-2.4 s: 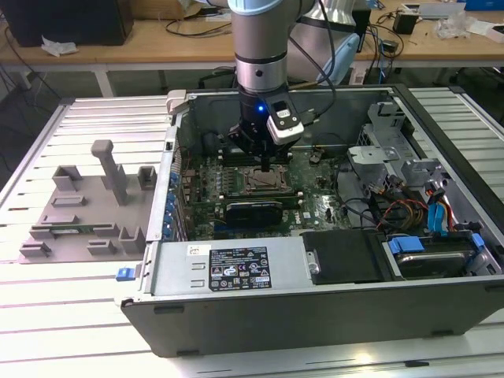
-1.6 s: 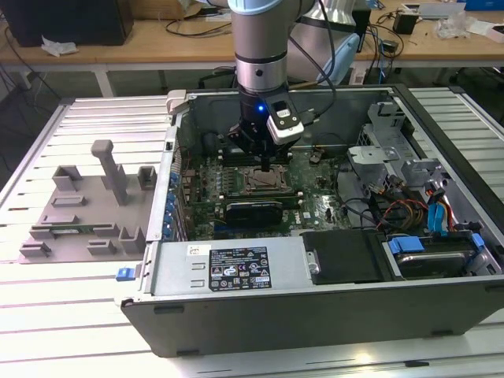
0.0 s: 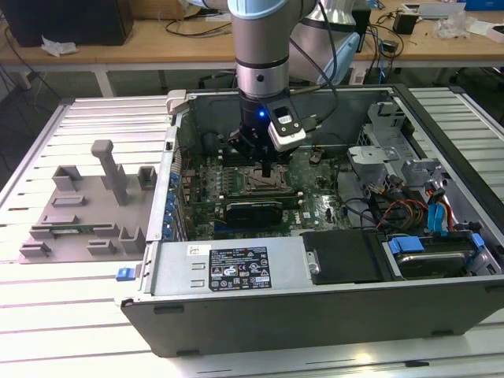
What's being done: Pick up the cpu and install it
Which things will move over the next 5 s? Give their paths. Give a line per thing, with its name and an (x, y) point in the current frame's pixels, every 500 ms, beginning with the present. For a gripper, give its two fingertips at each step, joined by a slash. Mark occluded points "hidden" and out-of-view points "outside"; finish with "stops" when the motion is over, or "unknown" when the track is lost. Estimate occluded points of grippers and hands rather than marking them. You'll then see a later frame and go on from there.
gripper: (267, 177)/(267, 177) (268, 178)/(267, 178) (268, 177)/(267, 177) (268, 179)/(268, 179) (268, 182)/(268, 182) (269, 184)/(268, 184) (269, 186)/(269, 186) (266, 187)/(265, 187) (264, 188)/(263, 188) (262, 189)/(261, 189) (257, 190)/(257, 190)

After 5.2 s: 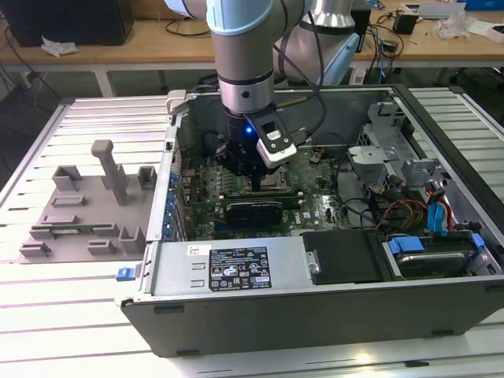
gripper: (257, 190)/(257, 190) (257, 190)/(257, 190) (257, 191)/(257, 191) (257, 192)/(256, 192) (256, 193)/(256, 193) (256, 193)/(256, 193) (253, 193)/(253, 193) (250, 194)/(250, 194) stops

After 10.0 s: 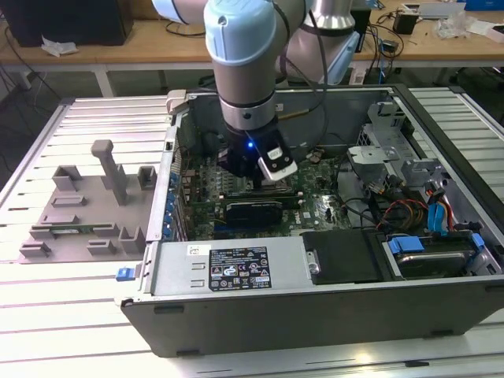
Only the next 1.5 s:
gripper: (259, 187)/(258, 187) (264, 181)/(264, 181) (267, 177)/(266, 177) (267, 175)/(267, 175)

